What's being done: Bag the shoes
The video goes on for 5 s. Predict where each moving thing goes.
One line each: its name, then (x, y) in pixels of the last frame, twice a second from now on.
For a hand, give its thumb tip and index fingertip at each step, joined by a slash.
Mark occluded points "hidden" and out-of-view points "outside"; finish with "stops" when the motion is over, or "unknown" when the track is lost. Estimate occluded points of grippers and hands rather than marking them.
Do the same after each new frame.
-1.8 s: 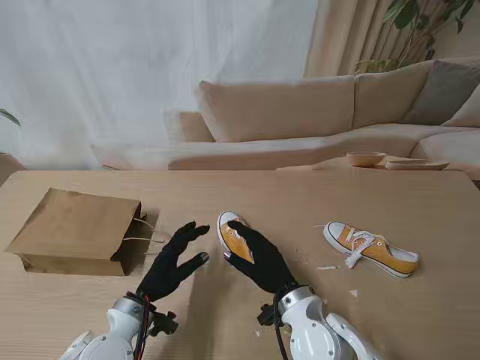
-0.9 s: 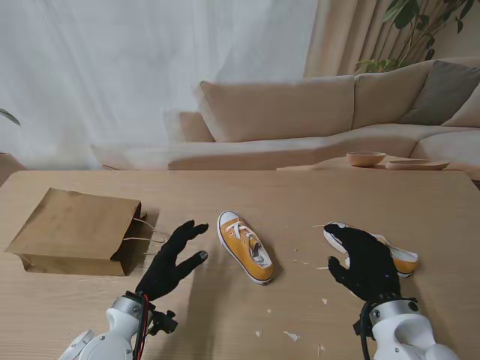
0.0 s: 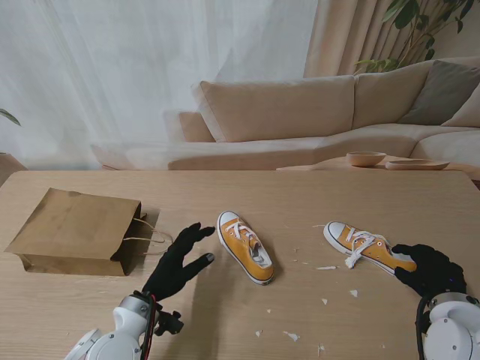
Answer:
yellow canvas sneaker: (371, 250) (371, 250) (370, 249) (367, 248) (363, 243) (353, 234) (341, 226) (309, 217) (285, 219) (272, 228) (268, 233)
left robot hand: (212, 256)/(214, 229) (213, 256)/(214, 229) (213, 256)/(214, 229) (212, 255)/(214, 228) (212, 255)/(214, 228) (210, 254)/(212, 227) (208, 252)/(210, 225) (203, 250)/(204, 222) (198, 248)/(200, 220) (195, 247)/(197, 219) (194, 247)/(196, 218)
right robot hand: (396, 270)/(392, 249) (390, 265)/(388, 245) (381, 261)/(385, 242) (373, 262)/(381, 241) (370, 253)/(378, 238) (359, 242)/(367, 228) (346, 231)/(353, 216) (312, 221)/(318, 206) (286, 224)/(291, 208) (271, 235)/(277, 218) (270, 244)/(274, 225)

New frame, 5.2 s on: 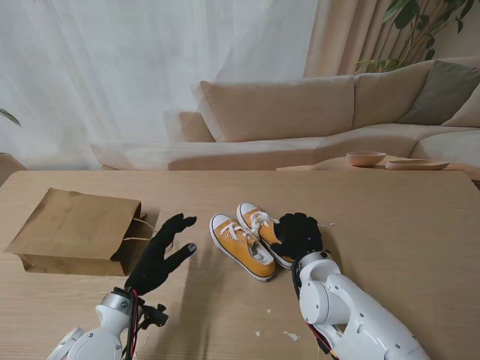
yellow canvas sneaker: (269, 234) (265, 231) (262, 230) (261, 230) (261, 230) (261, 230) (259, 229) (256, 227) (253, 224) (251, 222) (251, 219)
yellow canvas sneaker: (242, 247) (241, 247) (241, 247) (241, 247) (241, 247) (241, 247) (240, 247) (237, 245) (234, 242) (233, 238) (233, 236)
right robot hand: (271, 247)/(275, 227) (271, 245)/(272, 226) (265, 243)/(267, 226) (269, 243)/(267, 229) (264, 249)/(268, 230) (257, 249)/(267, 229) (252, 245)/(265, 226) (250, 240)/(261, 220) (248, 237)/(257, 219) (249, 233)/(258, 218) (249, 231)/(258, 215)

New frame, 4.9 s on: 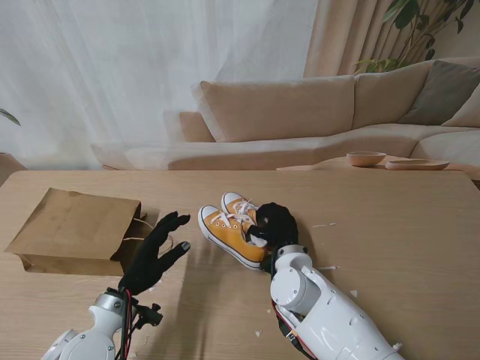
yellow canvas sneaker: (251, 220) (251, 212) (252, 218) (253, 220) (257, 220) (257, 220) (255, 221) (246, 225) (241, 232) (235, 246) (224, 250)
yellow canvas sneaker: (233, 237) (233, 232) (236, 241) (238, 245) (240, 244) (240, 244) (238, 245) (231, 250) (226, 260) (221, 277) (211, 281)
brown paper bag: (77, 233) (77, 233) (77, 233) (77, 233) (77, 233) (77, 233) (78, 233) (83, 234) (91, 236) (103, 239) (113, 242)
left robot hand: (188, 245)/(190, 217) (189, 245)/(191, 217) (199, 250)/(204, 227) (187, 240)/(196, 218) (164, 242)/(164, 223) (158, 251)/(158, 230) (158, 246)/(161, 231) (166, 242)/(162, 230) (174, 240)/(165, 231) (181, 238)/(173, 230) (192, 242)/(185, 233)
right robot hand: (249, 232)/(257, 216) (251, 227)/(259, 211) (256, 235)/(262, 215) (257, 239)/(263, 219) (261, 238)/(267, 218) (261, 238)/(267, 218) (259, 239)/(265, 219) (251, 242)/(255, 222) (246, 250)/(249, 228) (242, 265)/(242, 242) (232, 268)/(231, 246)

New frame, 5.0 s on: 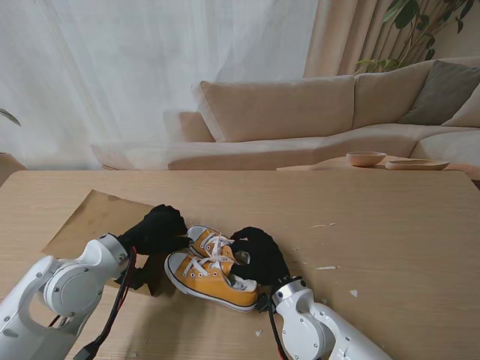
yellow canvas sneaker: (224, 250) (222, 250) (215, 251) (203, 250) (196, 251) (191, 252) hidden hidden hidden hidden hidden
yellow canvas sneaker: (211, 281) (209, 281) (203, 280) (192, 277) (186, 277) (182, 278) (180, 279) hidden hidden hidden hidden
brown paper bag: (113, 242) (125, 245) (127, 246) (135, 248) (142, 250) (148, 254) (158, 259) (168, 264) (165, 265) (161, 265) (161, 266)
left robot hand: (192, 242)/(185, 233) (204, 245)/(197, 236) (208, 246)/(201, 237) (217, 247)/(210, 237) (229, 245)/(222, 235) (241, 248)/(234, 238) (257, 258)/(250, 247) (271, 268)/(265, 255) (271, 266)/(265, 254) (266, 260)/(260, 249) (262, 256)/(256, 245)
right robot hand: (232, 268)/(231, 246) (228, 268)/(226, 245) (222, 268)/(219, 246) (209, 266)/(208, 245) (201, 267)/(200, 246) (194, 269)/(195, 248) (192, 270)/(193, 249) (191, 271)/(193, 251) (189, 268)/(191, 246) (190, 264)/(190, 241) (202, 267)/(200, 242)

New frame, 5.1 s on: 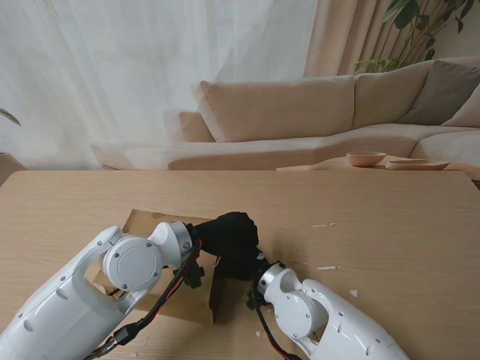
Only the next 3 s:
left robot hand: (262, 256)/(255, 245) (259, 255)/(252, 240) (244, 246)/(248, 229) (228, 239)/(239, 218) (206, 242)/(212, 211) (201, 254)/(203, 219) (209, 261)/(210, 225)
right robot hand: (204, 268)/(203, 242) (235, 273)/(232, 241) (261, 269)/(260, 239) (278, 263)/(279, 235) (256, 251)/(257, 220) (242, 249)/(244, 216) (236, 251)/(236, 218)

